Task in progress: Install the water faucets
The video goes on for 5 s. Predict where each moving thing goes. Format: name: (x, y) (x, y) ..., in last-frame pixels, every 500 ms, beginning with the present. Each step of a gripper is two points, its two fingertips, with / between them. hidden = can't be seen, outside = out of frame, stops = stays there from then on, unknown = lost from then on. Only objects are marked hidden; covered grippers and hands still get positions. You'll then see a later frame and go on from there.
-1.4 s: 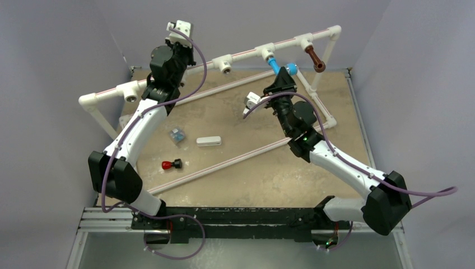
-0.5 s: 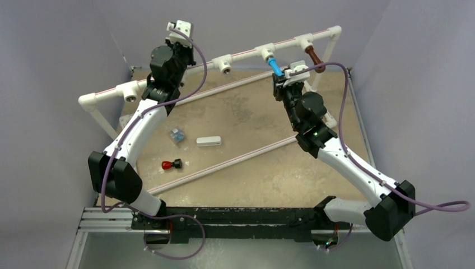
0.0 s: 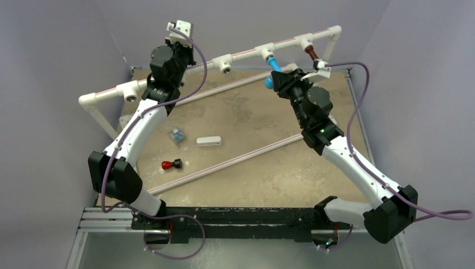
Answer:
robot's right gripper: (274, 71)/(279, 72) (274, 70)/(275, 73) (274, 69)/(273, 74) (276, 64)/(274, 76) (281, 71)/(282, 83) (293, 70)/(304, 79) (299, 68)/(324, 60) (279, 91)/(292, 72) (279, 88)/(285, 72) (271, 80)/(275, 68) (270, 75)/(273, 69)

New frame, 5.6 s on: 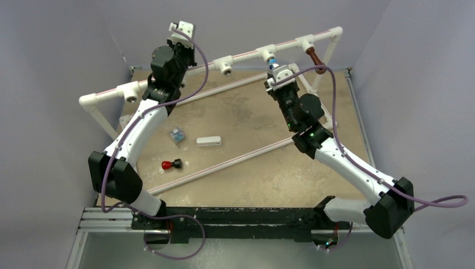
robot's right gripper: (269, 71)/(279, 66) (276, 65)/(284, 66) (282, 66)/(283, 71) (283, 66)/(281, 72) (281, 73)/(282, 84) (294, 76)/(308, 81) (295, 76)/(319, 65) (276, 91)/(292, 69) (275, 94)/(281, 76) (276, 81)/(279, 72) (278, 74)/(280, 71)

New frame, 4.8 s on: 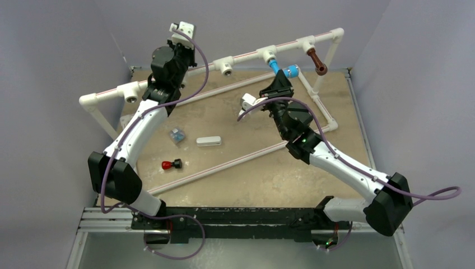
blue faucet: (283, 72) (282, 73) (279, 74) (276, 77) (276, 80) stops
robot's right gripper: (278, 73)/(279, 71) (278, 74)/(280, 71) (275, 73)/(280, 71) (277, 74)/(280, 75) (280, 76)/(280, 78) (286, 78)/(284, 83) (285, 83)/(289, 90) (289, 84)/(308, 79) (284, 96)/(303, 78) (277, 99)/(285, 83) (276, 85)/(280, 77)

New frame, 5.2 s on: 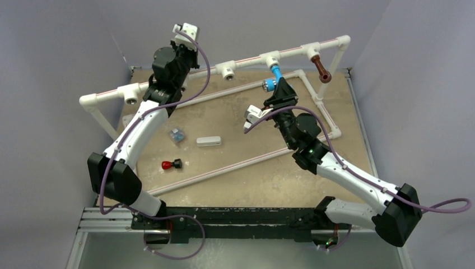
blue faucet: (275, 81) (278, 79) (280, 78) (282, 76) stops
robot's right gripper: (278, 82)/(280, 78) (278, 81)/(281, 79) (276, 81)/(282, 79) (278, 80)/(283, 80) (279, 76)/(280, 78) (278, 74)/(281, 81) (281, 83)/(292, 89) (281, 83)/(299, 78) (276, 92)/(293, 75) (276, 94)/(286, 77) (277, 86)/(283, 75)

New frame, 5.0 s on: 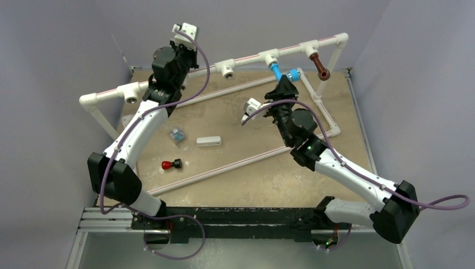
blue faucet: (285, 76) (282, 75) (279, 75) (277, 75) (274, 75) stops
robot's right gripper: (277, 84)/(282, 75) (280, 78)/(282, 75) (277, 76)/(281, 74) (276, 73)/(280, 74) (276, 74)/(277, 76) (273, 69)/(275, 79) (283, 78)/(292, 87) (291, 73)/(313, 74) (278, 88)/(299, 70) (278, 97)/(284, 80) (276, 84)/(277, 72)

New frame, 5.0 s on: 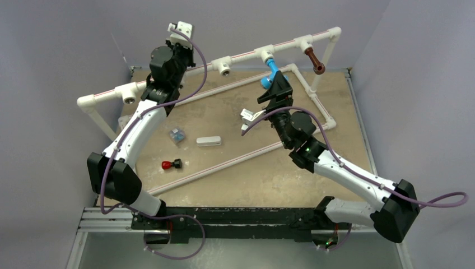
blue faucet: (272, 75) (274, 74) (274, 74) (273, 72) (275, 69) (278, 67) (280, 66) (280, 68) stops
robot's right gripper: (276, 85)/(277, 72) (270, 83)/(270, 75) (272, 78)/(273, 71) (275, 71)/(276, 70) (274, 71)/(278, 68) (273, 66)/(279, 67) (273, 66)/(275, 68) (270, 64)/(272, 71) (279, 73)/(283, 83) (291, 77)/(309, 81) (285, 84)/(306, 68)

